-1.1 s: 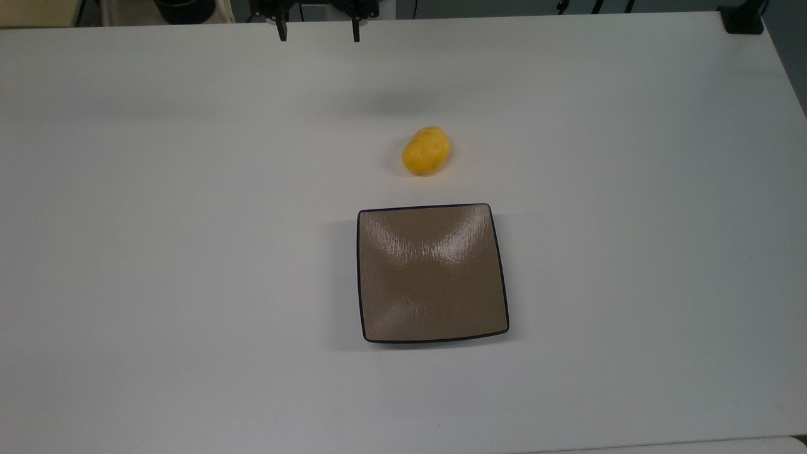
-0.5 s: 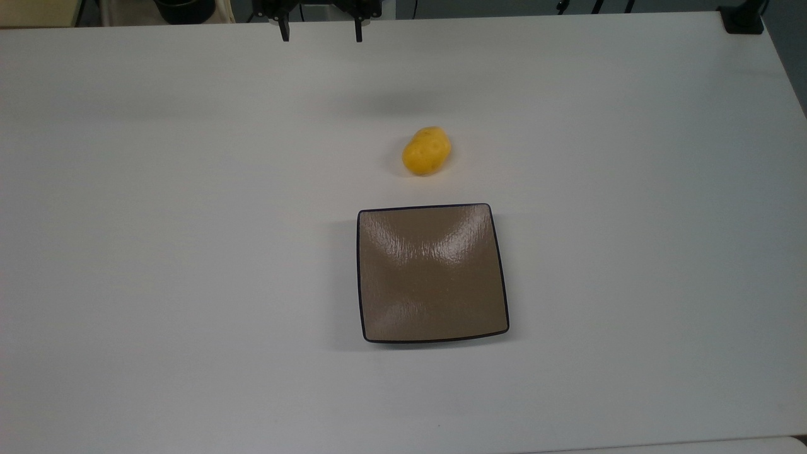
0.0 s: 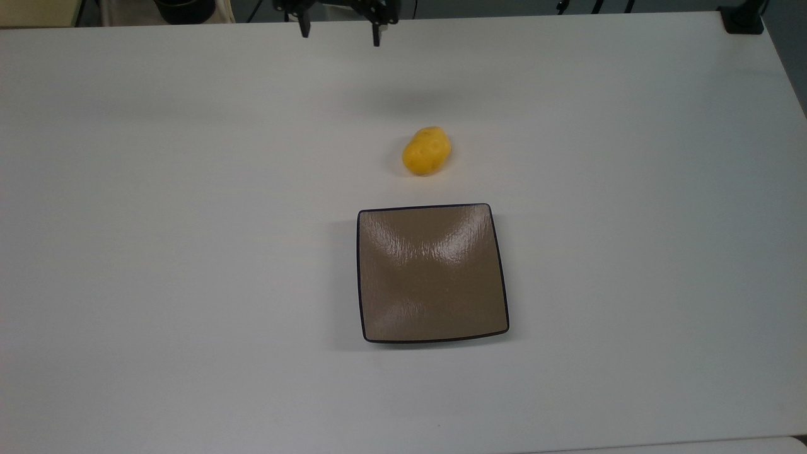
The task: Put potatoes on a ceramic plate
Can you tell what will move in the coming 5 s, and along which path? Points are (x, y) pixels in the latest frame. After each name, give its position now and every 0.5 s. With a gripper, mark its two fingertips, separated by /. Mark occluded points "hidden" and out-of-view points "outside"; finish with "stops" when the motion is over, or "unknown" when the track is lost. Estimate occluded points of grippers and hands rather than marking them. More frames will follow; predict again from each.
yellow potato: (426, 151) (426, 151) (426, 151) (426, 151) (426, 151) (425, 152) (425, 153) (426, 152) (430, 151) (419, 182) (421, 232)
gripper: (311, 35)/(375, 42) (347, 55)/(407, 61) (373, 93)/(430, 103) (389, 111)/(443, 121) (392, 130)/(443, 141) (401, 140)/(448, 152) (410, 147)/(445, 155) (410, 147)/(444, 156) (415, 148)/(451, 156) (402, 175)/(441, 184) (399, 217)/(439, 226)

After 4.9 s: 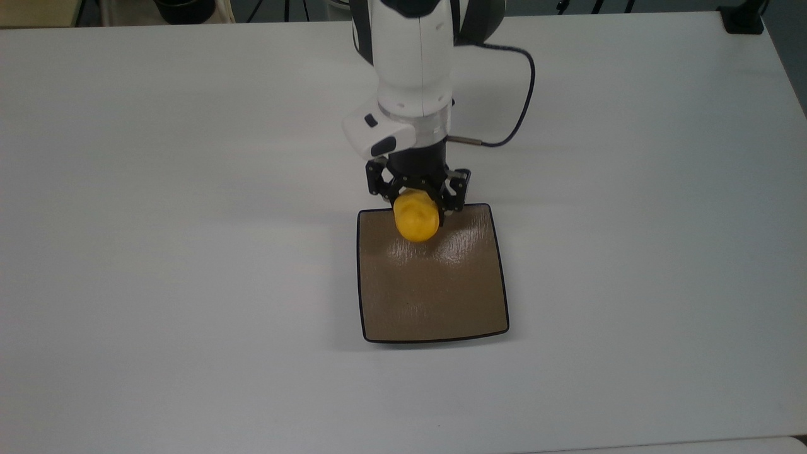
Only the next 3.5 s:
yellow potato: (416, 216) (440, 296) (412, 275) stops
gripper: (400, 212)/(439, 220) (386, 219)/(442, 231) (373, 183)/(430, 196) (362, 116)/(425, 120) (340, 61)/(405, 66) (315, 56)/(381, 62) (324, 65)/(390, 69) (332, 67)/(397, 71)

